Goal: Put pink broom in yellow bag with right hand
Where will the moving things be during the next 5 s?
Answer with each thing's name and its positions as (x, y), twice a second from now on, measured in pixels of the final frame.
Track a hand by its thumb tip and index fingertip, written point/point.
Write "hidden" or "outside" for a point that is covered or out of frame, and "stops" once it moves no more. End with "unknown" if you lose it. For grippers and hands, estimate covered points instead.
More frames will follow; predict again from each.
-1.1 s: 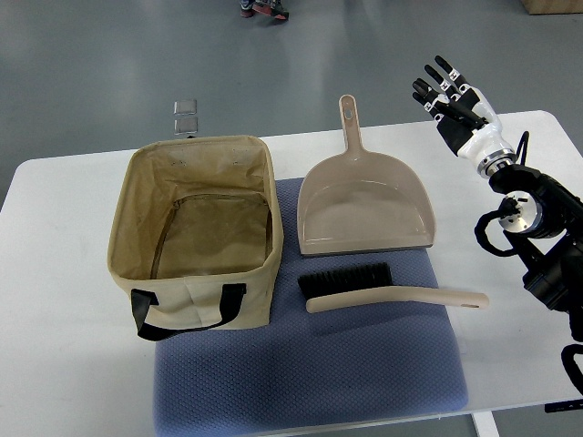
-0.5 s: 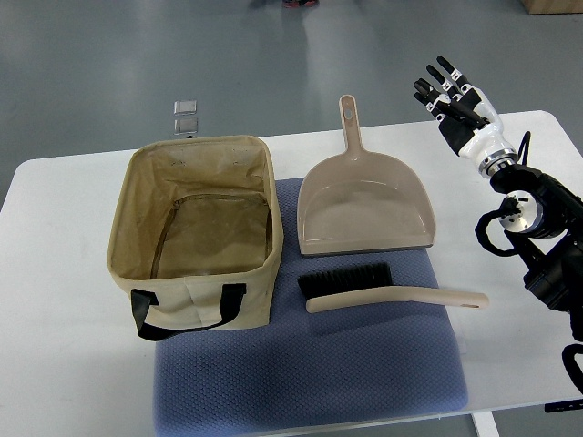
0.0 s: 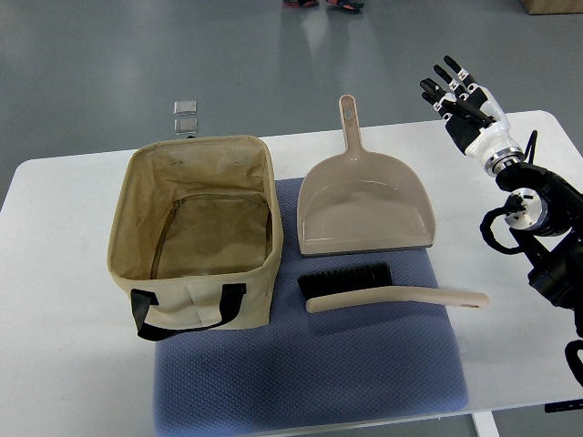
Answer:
white and black five-fingered robot hand: (422, 84)/(446, 57) (432, 134)/(433, 96) (442, 185)/(420, 134) (452, 235)/(406, 173) (463, 291)/(403, 237) (437, 310)/(377, 261) (430, 310)/(376, 259) (422, 312)/(376, 264) (413, 314)/(377, 269) (405, 310)/(382, 272) (402, 293)/(382, 266)

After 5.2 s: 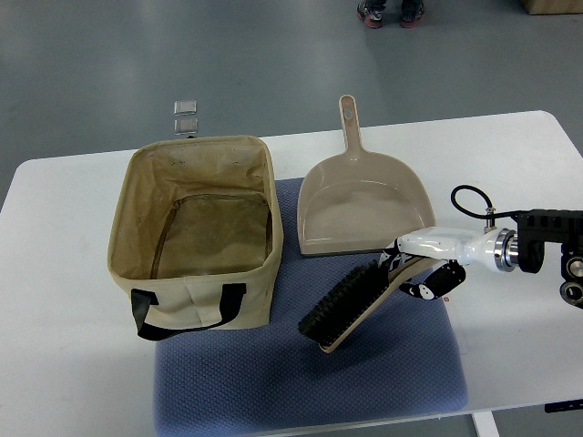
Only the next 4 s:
pink hand broom with black bristles: (375, 295) (387, 242) (386, 126) (272, 141) (193, 191) (192, 226) (204, 236) (208, 235) (210, 235)
white and black five-fingered robot hand: (401, 287)/(383, 264) (420, 236)/(403, 210) (421, 124)/(408, 97) (310, 127)/(293, 105) (232, 169)/(211, 152) (227, 195)/(183, 160) (270, 164)/(235, 118) (330, 102)/(335, 60) (367, 65)/(395, 25)

